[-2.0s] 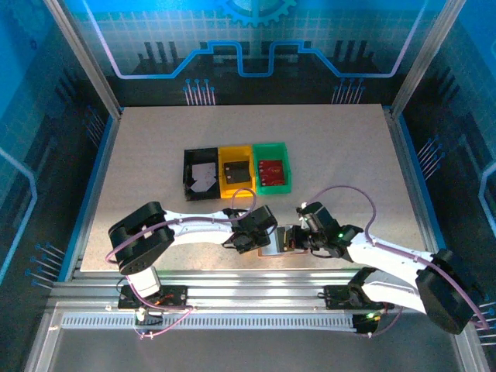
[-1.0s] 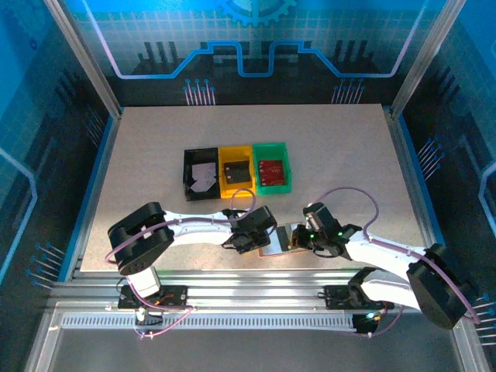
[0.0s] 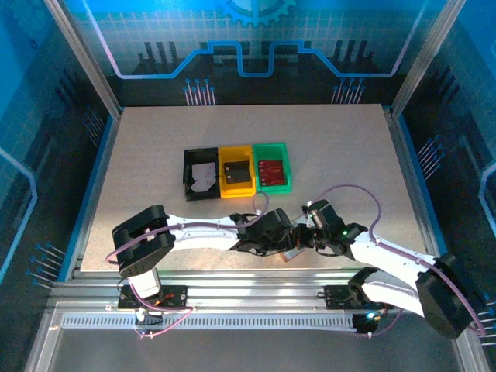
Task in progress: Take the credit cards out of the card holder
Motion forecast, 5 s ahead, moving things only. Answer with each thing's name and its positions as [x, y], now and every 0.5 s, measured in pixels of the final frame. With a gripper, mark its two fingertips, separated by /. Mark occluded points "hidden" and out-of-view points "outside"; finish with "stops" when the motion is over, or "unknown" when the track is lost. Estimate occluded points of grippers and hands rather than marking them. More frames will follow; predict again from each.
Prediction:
brown card holder with clear sleeves: [294, 238] [295, 238] [296, 238] [297, 237] [293, 235] [280, 231] [275, 230] [275, 230] [276, 229] [275, 227] [274, 226]
black credit card: [297, 235] [298, 235] [299, 234] [301, 233] [296, 233] [283, 231] [278, 230] [278, 230] [280, 228] stops
robot's left gripper: [276, 249]/[289, 245] [277, 244]/[290, 241] [289, 238]/[302, 234] [294, 243]/[306, 238] [292, 239]/[302, 233] [269, 228]/[280, 222] [270, 219]/[282, 214] [268, 225]/[280, 219] [264, 229]/[275, 222] stops
robot's right gripper: [292, 236]/[292, 236] [298, 231]/[298, 231] [311, 226]/[311, 226] [312, 229]/[312, 229] [312, 233]/[312, 233] [302, 240]/[302, 240] [301, 239]/[301, 239] [291, 229]/[291, 229] [282, 230]/[282, 230] [280, 226]/[280, 226] [285, 225]/[285, 225]

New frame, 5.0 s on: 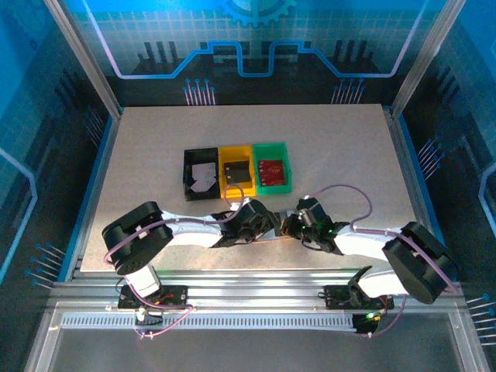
robot's left gripper: [263, 229]/[273, 221] [262, 229]/[271, 222] [261, 229]/[270, 222] [261, 229]/[270, 222] [259, 227]/[267, 221] [270, 218]/[279, 213] [272, 221]/[281, 216] [275, 220]/[284, 215] [276, 220]/[285, 215] [264, 223]/[274, 219] [268, 215]/[279, 211]
robot's right gripper: [285, 225]/[285, 225] [288, 226]/[288, 226] [278, 221]/[278, 221] [281, 224]/[281, 224] [281, 224]/[281, 224] [281, 224]/[281, 224] [282, 224]/[282, 224] [284, 225]/[284, 225] [299, 216]/[299, 216] [292, 222]/[292, 222] [289, 224]/[289, 224]

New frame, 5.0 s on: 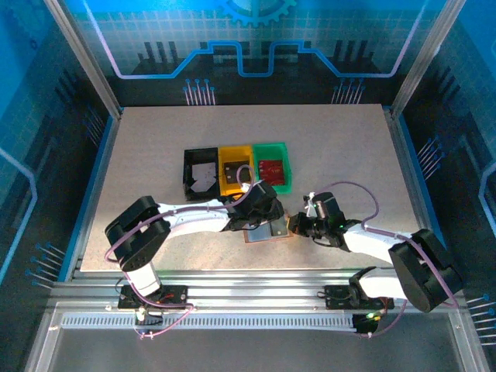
black credit card: [278, 223] [277, 223] [275, 223] [274, 223] [272, 224] [270, 224] [270, 224] [268, 224] [266, 225] [264, 224] [260, 216]
robot's left gripper: [268, 215]/[279, 211] [266, 220]/[276, 216] [266, 222]/[275, 219] [265, 222]/[270, 220] [264, 223]/[267, 222] [261, 224]/[266, 222] [262, 224]/[264, 223] [263, 222]/[263, 222] [260, 222]/[260, 222] [260, 223]/[260, 223] [254, 214]/[254, 214]
robot's right gripper: [289, 224]/[289, 224] [286, 225]/[286, 225] [284, 224]/[284, 224] [283, 223]/[283, 223] [281, 223]/[281, 223] [280, 222]/[280, 222] [279, 222]/[279, 222] [279, 222]/[279, 222] [279, 223]/[279, 223] [281, 224]/[281, 224] [286, 226]/[286, 226]

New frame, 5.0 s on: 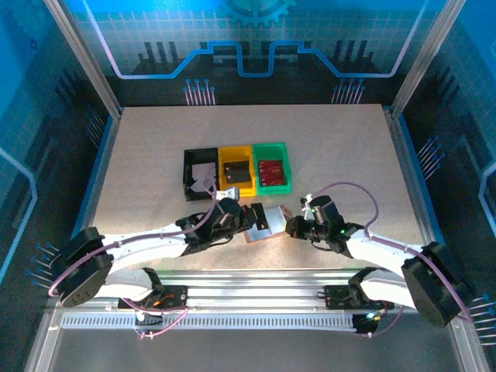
black credit card: [260, 216] [258, 231] [259, 239] [261, 243] [263, 247] [268, 235] [269, 225] [268, 222] [267, 220] [256, 205] [245, 189]
robot's left gripper: [254, 214]/[254, 214] [256, 225]/[256, 225] [255, 236]/[255, 236] [260, 240]/[260, 240] [260, 241]/[261, 241] [253, 243]/[258, 245] [258, 232]/[263, 233] [261, 228]/[264, 229] [260, 225]/[260, 225] [236, 204]/[236, 204] [227, 185]/[227, 185]
robot's right gripper: [286, 226]/[286, 226] [277, 222]/[285, 221] [274, 244]/[279, 239] [269, 248]/[271, 243] [268, 247]/[268, 247] [279, 227]/[279, 227] [276, 225]/[276, 225] [273, 224]/[273, 224] [271, 222]/[271, 222] [286, 221]/[297, 217] [299, 231]/[317, 223]

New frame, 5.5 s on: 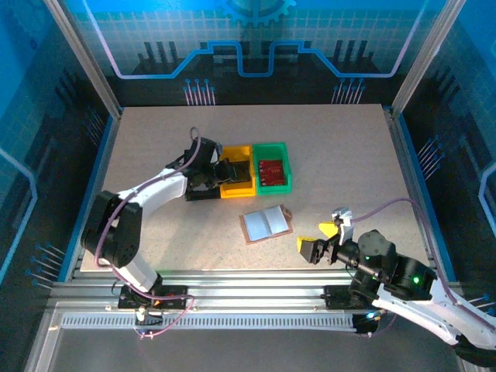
robot's left gripper: [233, 175]/[233, 175] [236, 171]/[236, 171] [237, 171]/[238, 171] [233, 168]/[241, 164] [226, 138]/[245, 132] [178, 154]/[207, 152] [155, 198]/[185, 194] [149, 200]/[178, 195] [150, 193]/[178, 189] [152, 187]/[179, 183] [152, 181]/[179, 177]
robot's right gripper: [299, 238]/[319, 226] [303, 242]/[321, 229] [303, 244]/[320, 230] [303, 244]/[320, 231] [302, 244]/[320, 231] [304, 227]/[329, 218] [334, 190]/[364, 195] [334, 181]/[363, 184] [334, 177]/[362, 180] [325, 172]/[353, 171] [323, 173]/[350, 172]

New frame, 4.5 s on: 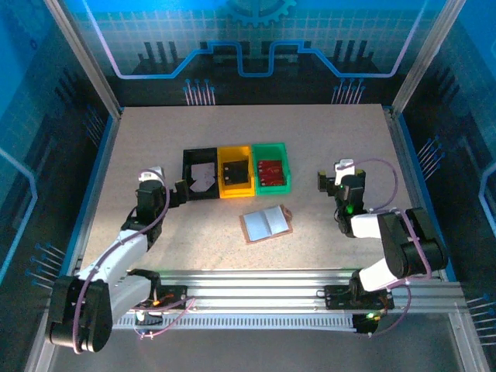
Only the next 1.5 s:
robot's left gripper: [152, 187]/[179, 183] [152, 181]/[179, 177] [155, 174]/[181, 170] [155, 173]/[181, 170]

